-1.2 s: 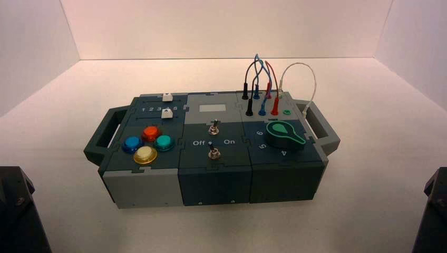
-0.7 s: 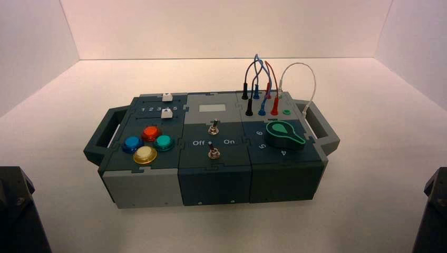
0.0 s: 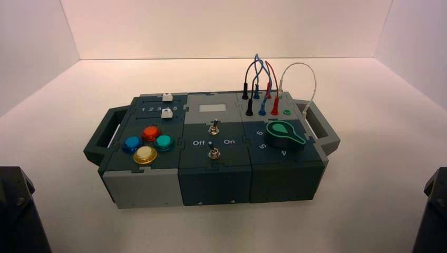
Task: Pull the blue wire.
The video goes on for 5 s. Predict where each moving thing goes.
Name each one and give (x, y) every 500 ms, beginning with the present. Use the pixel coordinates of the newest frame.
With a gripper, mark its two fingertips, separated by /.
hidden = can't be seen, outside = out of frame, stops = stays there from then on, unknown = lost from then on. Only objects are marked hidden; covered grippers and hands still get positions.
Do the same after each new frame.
robot's left gripper: outside (166, 18)/(166, 18) (169, 19)/(169, 19) (169, 19)/(169, 19) (169, 18)/(169, 18) (169, 16)/(169, 16) stops
robot's right gripper: outside (282, 59)/(319, 71) (262, 88)/(299, 97) (251, 100)/(287, 106) (247, 99)/(282, 103) (245, 97)/(279, 100) (249, 100)/(273, 102) (263, 97)/(268, 97) (270, 80)/(275, 81) (277, 91)/(287, 91) (277, 78)/(308, 80)

